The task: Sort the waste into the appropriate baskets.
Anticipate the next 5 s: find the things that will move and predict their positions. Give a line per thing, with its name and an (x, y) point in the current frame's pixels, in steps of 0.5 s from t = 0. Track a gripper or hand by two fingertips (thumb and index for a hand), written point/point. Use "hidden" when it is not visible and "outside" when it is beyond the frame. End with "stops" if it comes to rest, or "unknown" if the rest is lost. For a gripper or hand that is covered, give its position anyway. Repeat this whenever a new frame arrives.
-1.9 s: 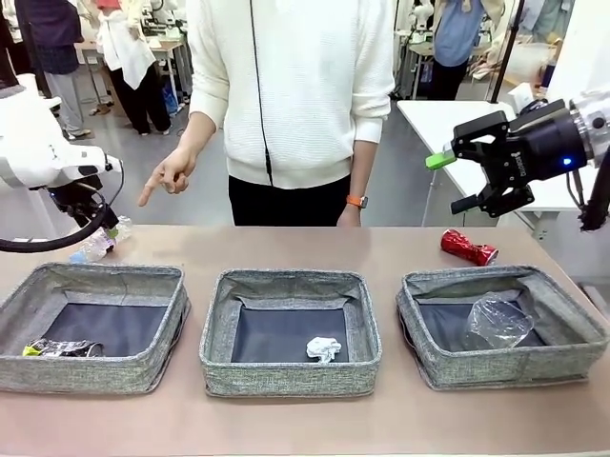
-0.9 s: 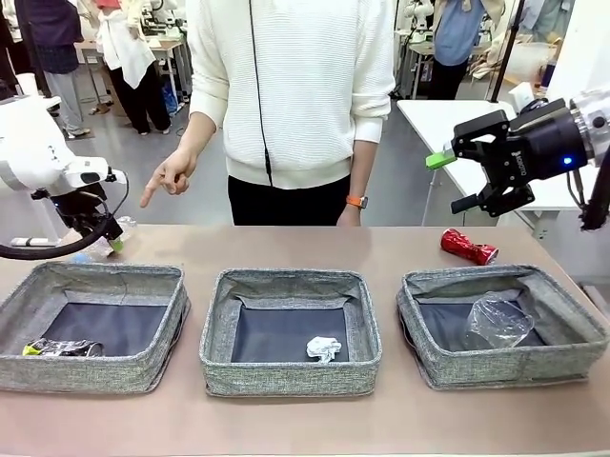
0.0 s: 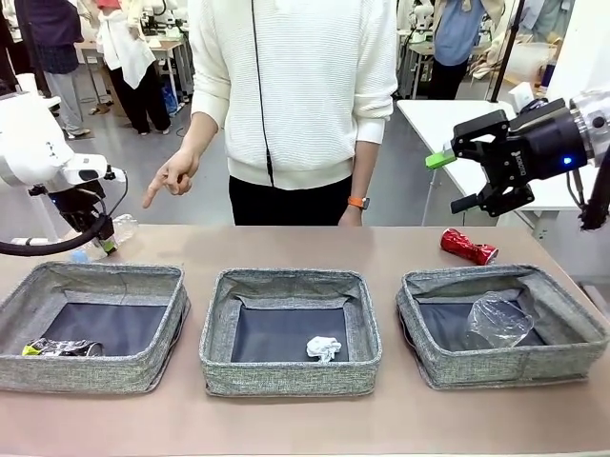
clear plastic bottle with blue cap: (105, 238) (90, 220) (62, 167) (91, 214) (100, 195) (213, 128) (289, 76) (293, 69) (298, 61) (301, 55) (301, 55)
hand on the left: (176, 191)/(145, 207) (177, 189)/(146, 204) (223, 212)/(225, 220) (220, 234)/(213, 247) (213, 233)/(207, 246) (216, 234)/(210, 247) (233, 234)/(226, 247) stops
hand on the right: (338, 235)/(345, 248) (341, 236)/(348, 249) (345, 238)/(352, 251) (322, 231)/(329, 245) (317, 229)/(324, 243) (319, 229)/(326, 243) (336, 230)/(343, 244) (340, 233)/(346, 246) (343, 236)/(349, 249) (344, 236)/(350, 249) (346, 225)/(356, 240)
robot's left gripper: (109, 250)/(100, 247) (91, 229)/(85, 227) (72, 181)/(62, 182) (97, 226)/(88, 226) (105, 207)/(96, 208) (239, 133)/(224, 135) (310, 81)/(292, 84) (317, 58)/(300, 63) (321, 62)/(303, 66) stops

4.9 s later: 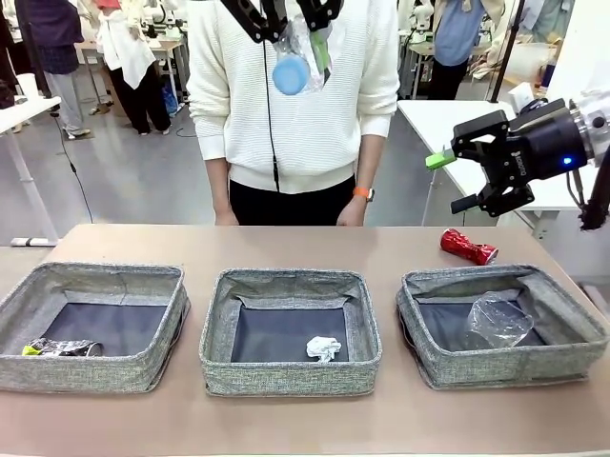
clear plastic bottle with blue cap: (301, 55) (301, 55) (302, 57) (304, 61) (341, 104) (401, 174) (462, 244) (469, 281) (453, 313) (450, 320) (451, 319)
clear plastic cup: (498, 323) (498, 323) (498, 323) (498, 323) (498, 323) (498, 323) (498, 323) (504, 323) (514, 324) (517, 324) (519, 324)
hand on the left: (237, 235)/(231, 248) (236, 235)/(229, 248) (236, 235)/(230, 248) (238, 235)/(231, 248) (238, 235)/(231, 248) (237, 235)/(231, 248) (237, 235)/(230, 248) (238, 235)/(231, 248) (237, 235)/(230, 248) (230, 236)/(223, 248) (222, 236)/(216, 249)
hand on the right: (338, 228)/(345, 241) (377, 216)/(400, 235) (393, 214)/(425, 237) (394, 218)/(428, 242) (395, 220)/(430, 244) (395, 219)/(430, 244) (395, 218)/(430, 244) (397, 218)/(431, 243) (397, 216)/(430, 241) (378, 220)/(403, 242) (353, 225)/(369, 243)
robot's left gripper: (322, 62)/(304, 66) (322, 62)/(304, 66) (322, 62)/(304, 66) (322, 62)/(304, 66) (365, 169)/(348, 172) (428, 250)/(414, 247) (482, 246)/(470, 243) (516, 248)/(465, 236) (514, 248)/(467, 237) (517, 229)/(459, 219) (418, 170)/(359, 173)
robot's right gripper: (449, 209)/(426, 166) (449, 209)/(426, 166) (449, 209)/(426, 166) (449, 209)/(426, 166) (538, 227)/(516, 183) outside outside/(591, 194) outside/(592, 193) outside/(592, 193) outside/(592, 193) (582, 237)/(559, 197)

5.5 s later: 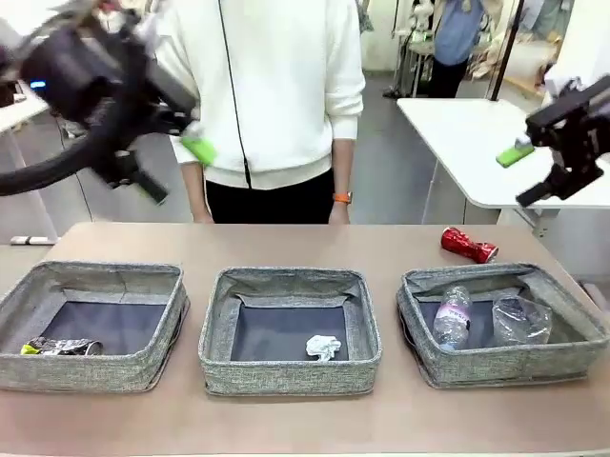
hand on the left: (214, 237)/(208, 249) (227, 236)/(220, 249) (237, 238)/(230, 250) stops
hand on the right: (329, 230)/(335, 244) (336, 234)/(343, 247) (348, 238)/(355, 251) (349, 240)/(356, 253) (347, 235)/(353, 248) (364, 212)/(369, 224) (392, 199)/(413, 214) (404, 200)/(436, 217) (405, 199)/(438, 216) (402, 200)/(435, 217) (401, 201)/(433, 218)
robot's left gripper: (209, 160)/(167, 196) (123, 133)/(119, 207) outside outside stops
robot's right gripper: (517, 205)/(497, 166) (480, 176)/(472, 118) (516, 160)/(522, 93) (507, 163)/(511, 97) (507, 162)/(511, 96) (507, 162)/(511, 96) (507, 162)/(511, 96) (507, 162)/(511, 96) (470, 181)/(444, 139) (446, 202)/(407, 200) (529, 187)/(485, 198)

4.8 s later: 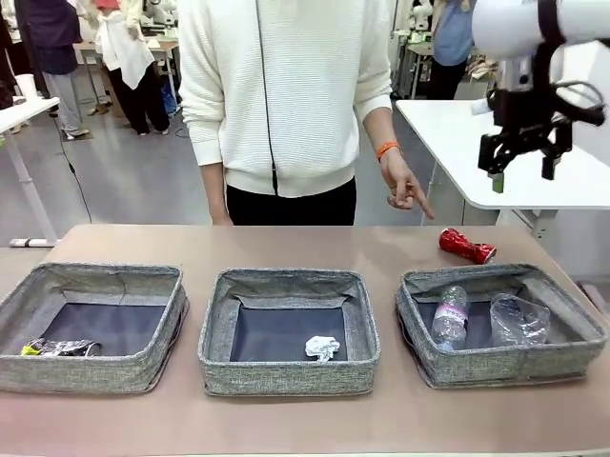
crushed red can: (468, 248) (468, 248) (468, 248) (468, 248) (468, 248) (468, 248) (468, 248) (469, 247) (472, 247) (473, 246) (540, 192)
hand on the right: (399, 201)/(432, 218) (402, 200)/(436, 218) (403, 199)/(436, 216) (403, 198)/(436, 215) (402, 199)/(435, 216) (401, 199)/(435, 216) (401, 199)/(434, 216) (401, 199)/(434, 216) (401, 199)/(434, 216) (400, 200)/(432, 217) (357, 208)/(363, 216)
robot's right gripper: (540, 182)/(494, 193) (518, 170)/(486, 185) (485, 197)/(469, 207) (480, 204)/(466, 213) (480, 224)/(464, 236) (460, 232)/(443, 247) (462, 234)/(445, 249) (454, 243)/(450, 246) (458, 240)/(449, 248) (461, 237)/(451, 244) (524, 190)/(505, 191)

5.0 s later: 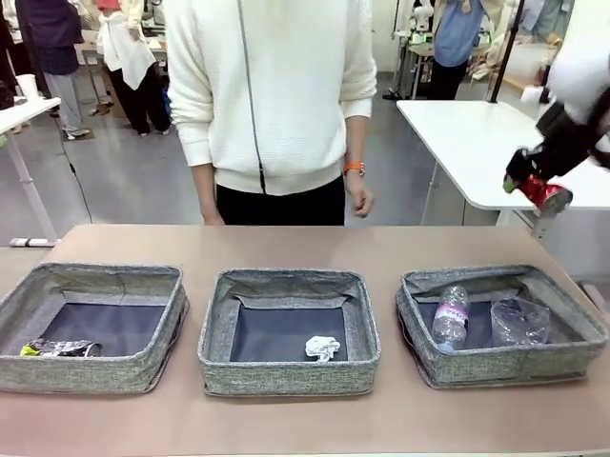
crushed red can: (540, 192) (524, 201) (466, 179) (365, 120) (317, 80) stops
hand on the left: (225, 238)/(218, 250) (213, 238)/(207, 250) (212, 238)/(205, 250) (219, 238)/(213, 250) (243, 238)/(236, 250) (246, 238)/(240, 250) (245, 237)/(239, 250) (243, 237)/(236, 249) (242, 222)/(239, 235) (217, 204)/(200, 220) (175, 209)/(128, 230)
hand on the right: (357, 208)/(363, 216) (329, 228)/(335, 241) (328, 229)/(335, 242) (335, 232)/(342, 245) (352, 240)/(358, 253) (356, 242)/(363, 255) (355, 241)/(362, 254) (351, 240)/(357, 253) stops
robot's right gripper: (524, 190)/(505, 191) (517, 207)/(491, 203) (477, 204)/(451, 199) (382, 128)/(353, 127) (324, 89)/(293, 95) (323, 80)/(292, 85) stops

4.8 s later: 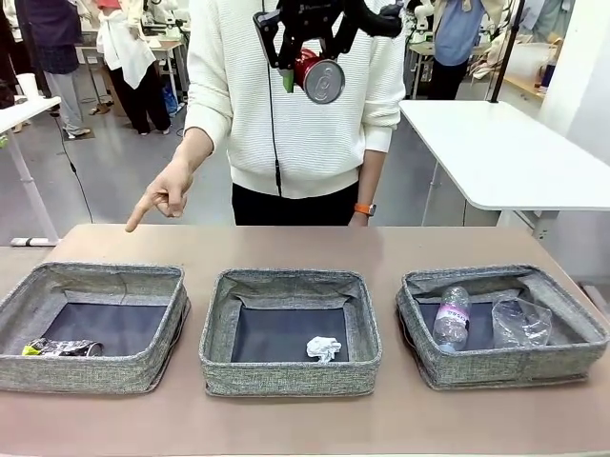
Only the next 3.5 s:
crushed red can: (319, 77) (313, 78) (275, 100) (181, 157) (136, 184) (91, 210) (72, 219) (79, 280)
robot's right gripper: (322, 83)/(291, 88) (322, 83)/(291, 88) (267, 95)/(240, 103) (165, 173)/(142, 186) (90, 199)/(67, 214) (50, 214)/(32, 231) (62, 205)/(37, 227) (64, 197)/(34, 223)

